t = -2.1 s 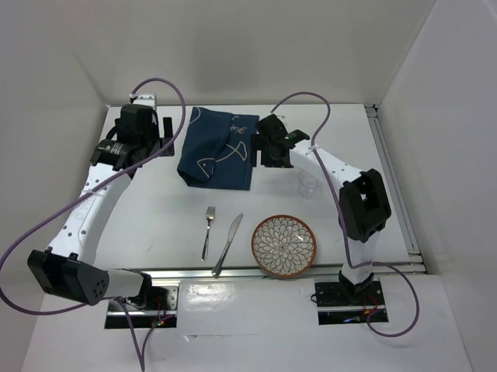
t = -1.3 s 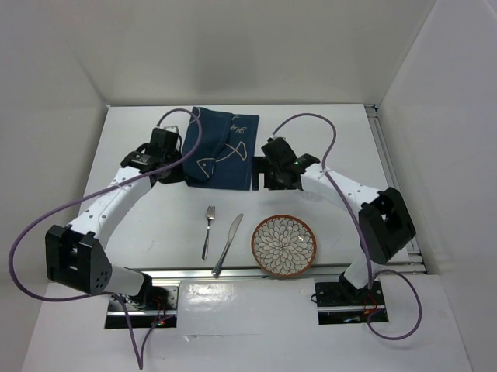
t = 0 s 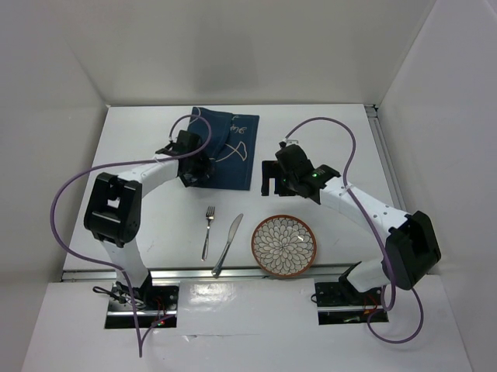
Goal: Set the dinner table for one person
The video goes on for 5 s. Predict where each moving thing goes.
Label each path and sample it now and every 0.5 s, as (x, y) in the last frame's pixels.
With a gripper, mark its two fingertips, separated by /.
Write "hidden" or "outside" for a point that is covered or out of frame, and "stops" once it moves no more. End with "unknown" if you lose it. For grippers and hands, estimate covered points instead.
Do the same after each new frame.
navy fish-print cloth placemat: (219, 150) (215, 149) (211, 149) (197, 156) (203, 160) (218, 163) (225, 164) stops
robot's left gripper: (197, 182)/(213, 173) (207, 168)/(207, 168) (188, 144)/(188, 144) (146, 169)/(156, 148) (142, 164)/(154, 147) (161, 165)/(176, 154) (205, 169)/(205, 169) (175, 145)/(175, 145) (203, 169)/(203, 169) (194, 174)/(194, 174) (189, 177)/(189, 177)
robot's right gripper: (263, 190)/(288, 190) (262, 191)/(288, 190) (247, 185)/(271, 187) (236, 185)/(255, 189) (230, 188)/(230, 188) (278, 182)/(278, 182) (285, 180)/(285, 180) (285, 178)/(285, 178) (285, 179)/(285, 179) (271, 179)/(288, 183) (277, 183)/(277, 183)

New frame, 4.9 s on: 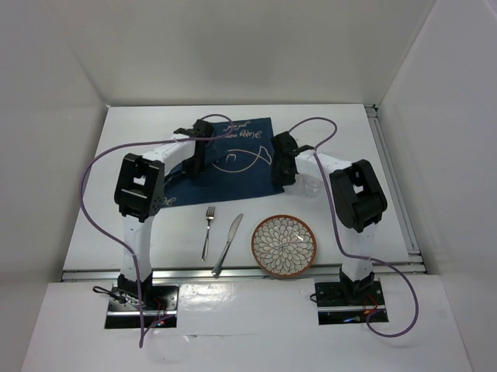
navy fish-print cloth placemat: (225, 164) (219, 163) (220, 163) (223, 164) (229, 166) (235, 167) (237, 169) stops
clear drinking glass: (311, 184) (311, 184) (312, 184) (313, 184) (316, 184) (319, 184) (320, 184) (320, 184) (319, 182) (311, 161) (304, 140)
robot's left gripper: (191, 178)/(191, 178) (176, 160)/(176, 160) (159, 155)/(159, 155) (171, 182)/(171, 182) (182, 178)/(182, 178) (181, 185)/(181, 185) (176, 182)/(176, 182) (177, 158)/(177, 158) (178, 173)/(178, 173) (181, 174)/(181, 174) (183, 177)/(183, 177)
robot's right gripper: (274, 183)/(282, 184) (277, 183)/(277, 183) (277, 183)/(277, 183) (283, 190)/(283, 190) (293, 192)/(293, 192) (296, 194)/(296, 194) (298, 196)/(299, 196) (287, 163)/(305, 169) (325, 168)/(346, 180) (330, 181)/(341, 187) (325, 156)/(326, 156)

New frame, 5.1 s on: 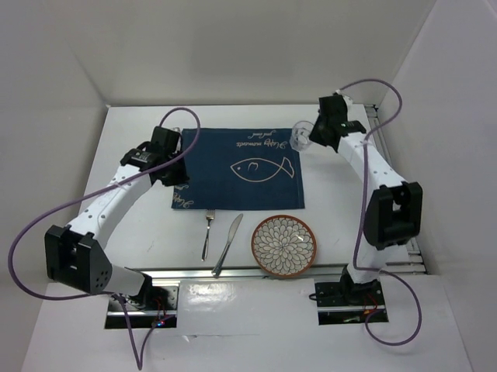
clear drinking glass: (302, 136) (282, 134) stops
silver fork: (207, 232) (207, 232) (207, 232) (207, 232) (207, 232) (207, 234) (205, 237) (200, 202) (198, 173) stops
robot's left gripper: (186, 181)/(186, 181) (192, 195)/(192, 195) (188, 200)/(191, 200) (186, 227)/(197, 226) (200, 233)/(217, 232) (209, 225)/(211, 225) (206, 230)/(207, 230) (198, 177)/(200, 177) (195, 168)/(197, 168) (195, 169)/(196, 169) (181, 163)/(203, 162)
robot's right gripper: (315, 138)/(316, 138) (292, 133)/(293, 134) (285, 130)/(302, 135) (295, 118)/(320, 125) (315, 160)/(341, 169) (315, 169)/(341, 177) (314, 171)/(340, 180) (312, 172)/(338, 181) (312, 177)/(338, 185) (307, 203)/(329, 218) (305, 242)/(323, 261)

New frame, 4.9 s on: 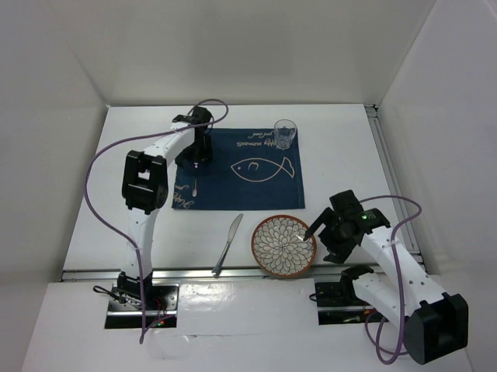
orange-rimmed patterned plate: (283, 246) (283, 246) (277, 226) (274, 194) (254, 176) (240, 170) (234, 168) stops
robot's left gripper: (183, 166)/(204, 166) (170, 140)/(195, 135) (169, 144)/(195, 140) (167, 161)/(192, 156) (170, 179)/(193, 174) (169, 180)/(192, 175) (169, 184)/(192, 179) (167, 184)/(190, 179) (197, 221)/(217, 224) (217, 248)/(232, 254) (227, 248)/(232, 249)
robot's right gripper: (305, 239)/(324, 258) (301, 247)/(314, 260) (306, 240)/(306, 240) (297, 203)/(299, 203) (272, 179)/(274, 180) (257, 174)/(258, 175) (252, 175)/(254, 176) (241, 166)/(257, 178) (271, 154)/(293, 165) (301, 184)/(325, 194) (304, 186)/(327, 197)

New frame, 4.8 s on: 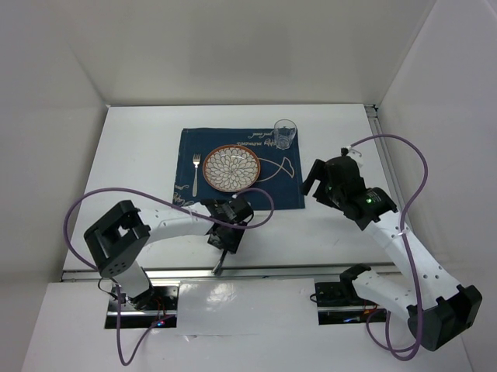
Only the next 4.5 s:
silver table knife: (228, 245) (234, 246) (247, 232) (267, 201) (277, 185) (278, 178) (276, 174) stops
robot's left gripper: (221, 247)/(233, 252) (233, 249)/(237, 251) (240, 241)/(244, 242) (260, 199)/(265, 200) (271, 186)/(275, 186) (276, 183)/(280, 182) (272, 174)/(275, 174) (271, 176)/(280, 174) (277, 166)/(292, 167) (210, 168)/(229, 172)
robot's right gripper: (303, 186)/(326, 196) (305, 187)/(329, 197) (308, 188)/(332, 199) (332, 188)/(354, 204) (336, 191)/(360, 208) (336, 193)/(360, 210) (335, 193)/(359, 210) (334, 193)/(359, 210) (325, 186)/(353, 199) (311, 184)/(339, 194)

